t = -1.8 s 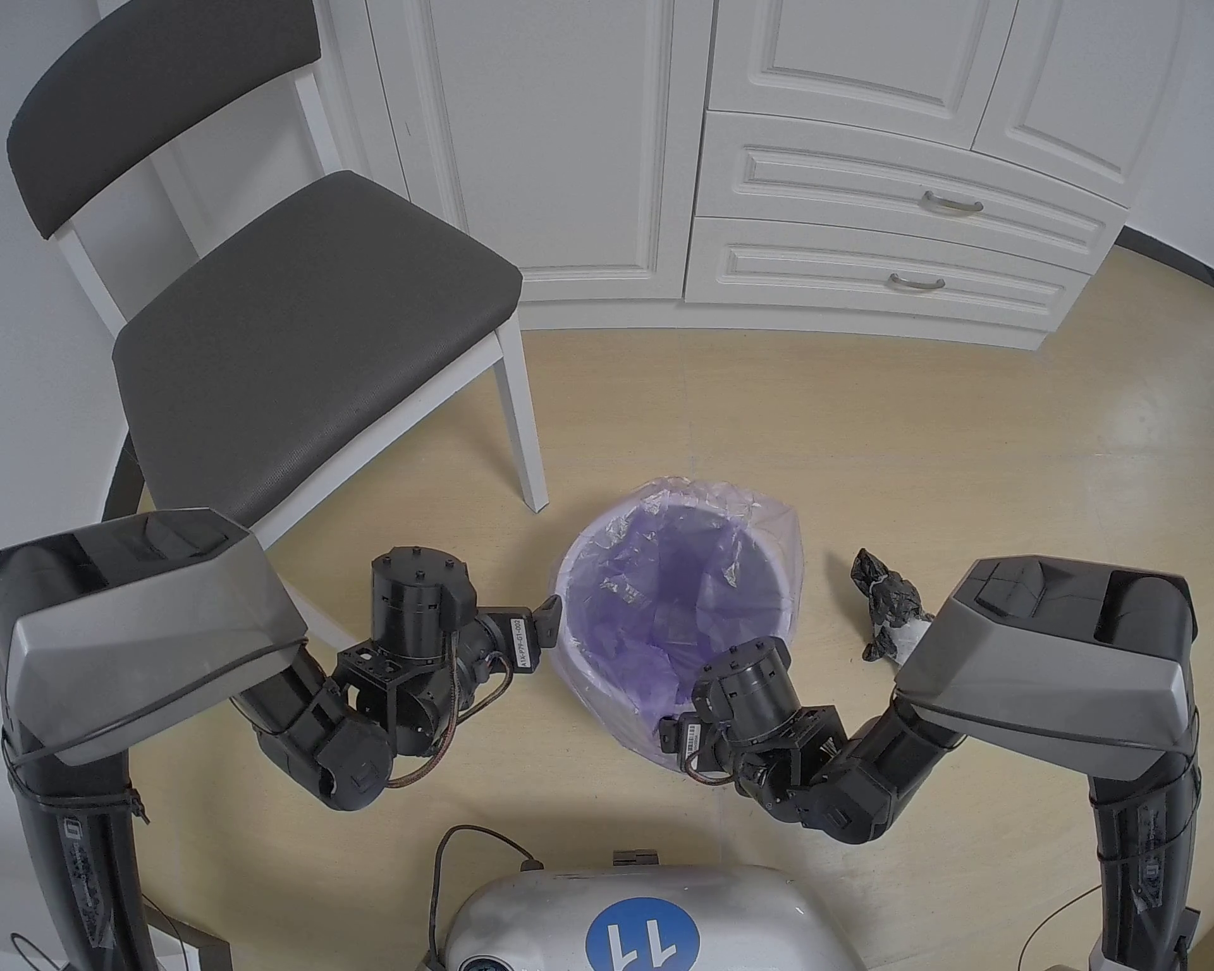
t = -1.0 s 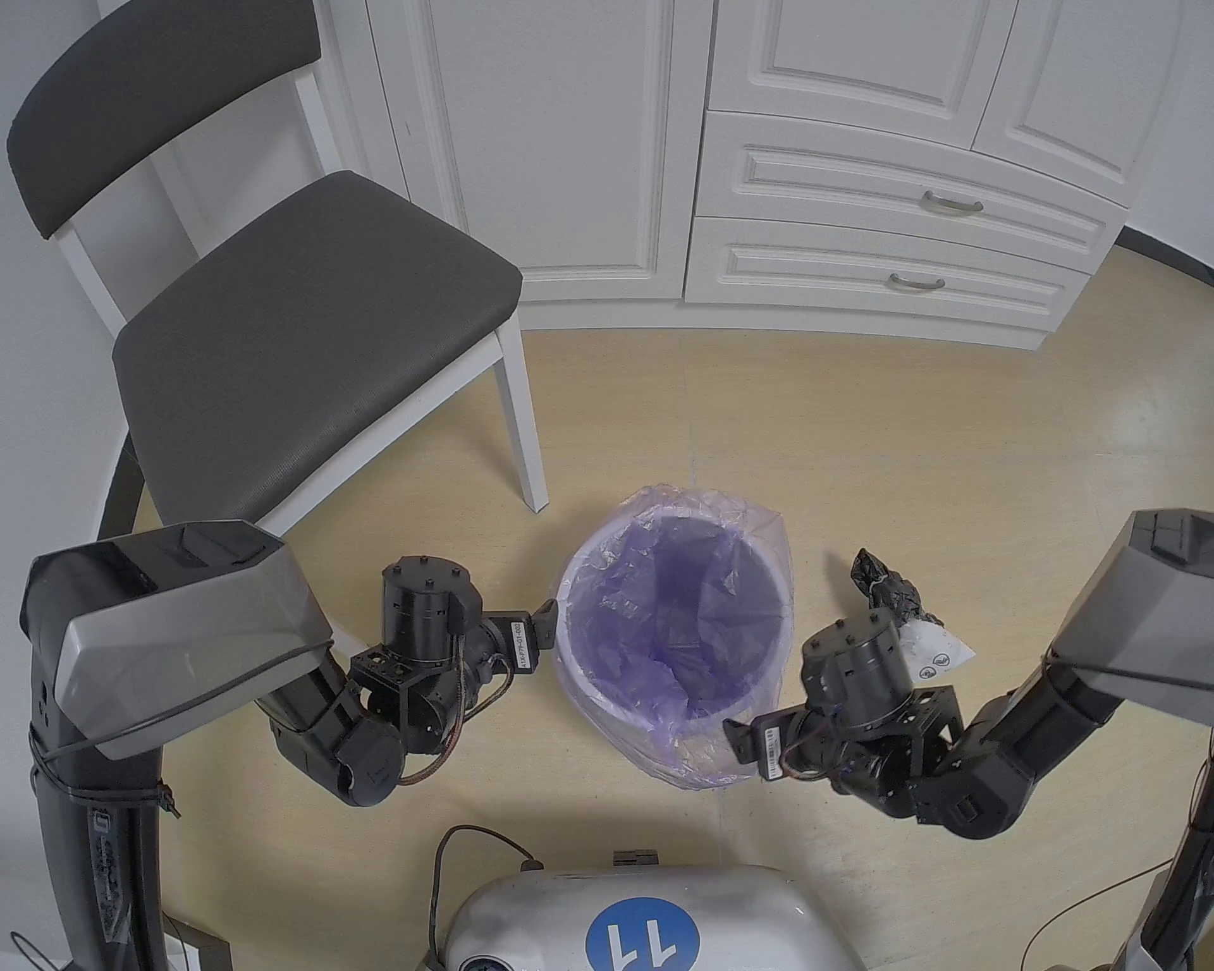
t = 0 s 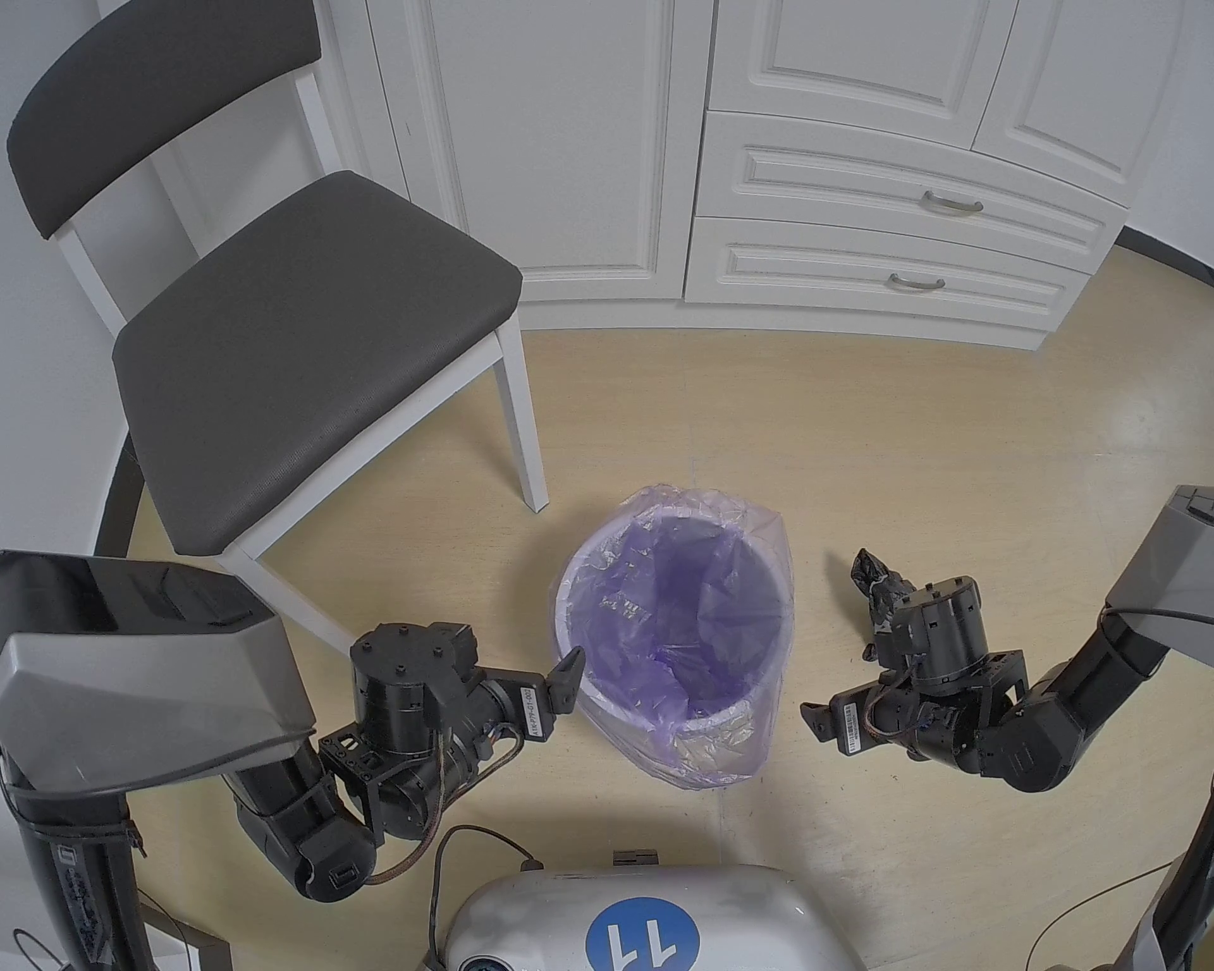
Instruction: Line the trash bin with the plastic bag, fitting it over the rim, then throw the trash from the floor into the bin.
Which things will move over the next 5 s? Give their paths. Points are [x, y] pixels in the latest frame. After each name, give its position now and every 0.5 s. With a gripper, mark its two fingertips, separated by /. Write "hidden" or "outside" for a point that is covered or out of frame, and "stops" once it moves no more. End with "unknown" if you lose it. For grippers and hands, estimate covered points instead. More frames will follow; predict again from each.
purple plastic bag: [673, 635] [673, 635] [673, 635] [673, 635] [673, 635] [673, 635] [676, 632] [676, 625] stops
robot's left gripper: [476, 648]/[577, 658] [489, 684]/[593, 697] [501, 692]/[606, 695] [494, 709]/[603, 707] [547, 714]/[654, 710] [600, 746]/[701, 751] [585, 769]/[681, 778] [520, 724]/[609, 729] [502, 691]/[586, 694] [494, 681]/[576, 684] [484, 681]/[564, 681]
robot's right gripper: [809, 708]/[896, 677] [825, 689]/[913, 656] [850, 670]/[938, 639] [862, 677]/[949, 643] [874, 641]/[962, 615] [884, 627]/[971, 604] [883, 626]/[968, 605] [853, 645]/[935, 627] [815, 615]/[891, 625] [792, 648]/[864, 657] [783, 683]/[854, 689]

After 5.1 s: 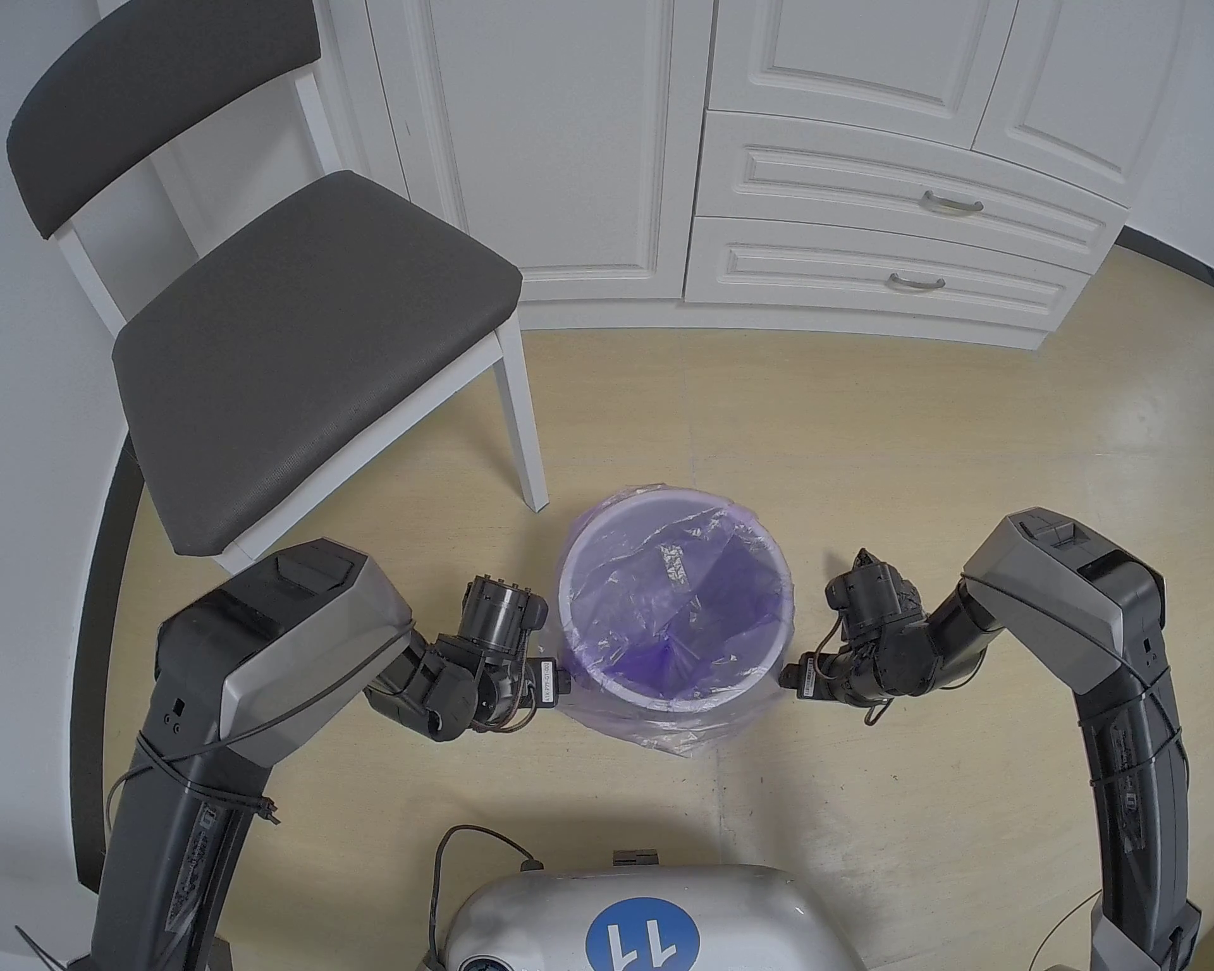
robot's left gripper: [483, 680]/[563, 680] [472, 670]/[557, 669] [449, 655]/[539, 654] [420, 648]/[516, 647] [380, 636]/[486, 639] [274, 568]/[390, 580] [219, 529]/[337, 540] [146, 479]/[256, 484] [105, 464]/[211, 464] [82, 455]/[187, 452] [84, 463]/[190, 464]
robot's right gripper: [784, 684]/[854, 690] [809, 662]/[881, 663] [849, 633]/[924, 633] [919, 602]/[994, 600] [981, 596]/[1059, 590] [1013, 554]/[1090, 554] [1059, 480]/[1135, 483] [1054, 548]/[1132, 535] [1009, 550]/[1084, 545] [962, 582]/[1032, 575] [895, 590]/[957, 590]

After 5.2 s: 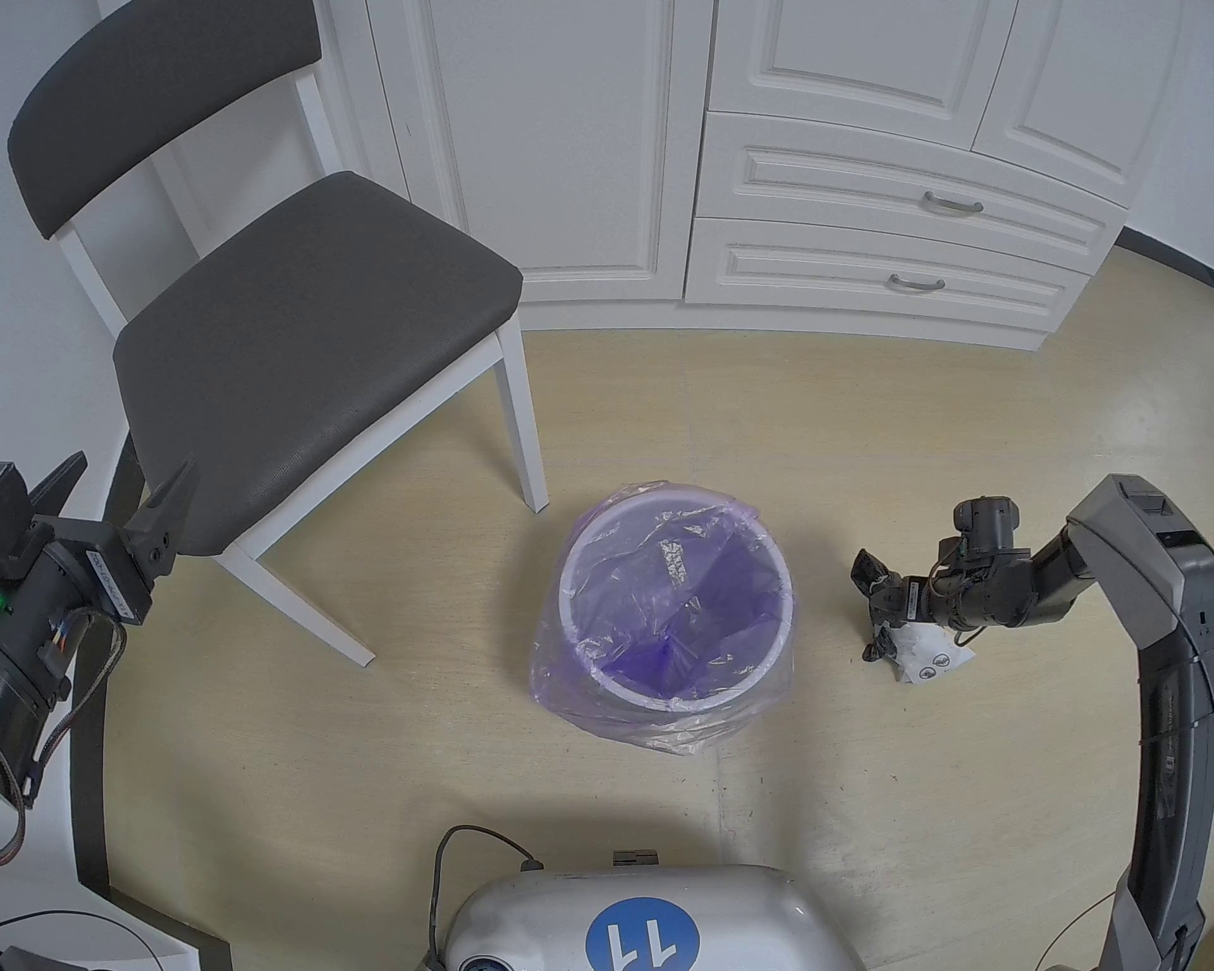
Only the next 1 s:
robot's right gripper: [878, 602]/[938, 606] [866, 615]/[923, 626] [882, 622]/[907, 627]

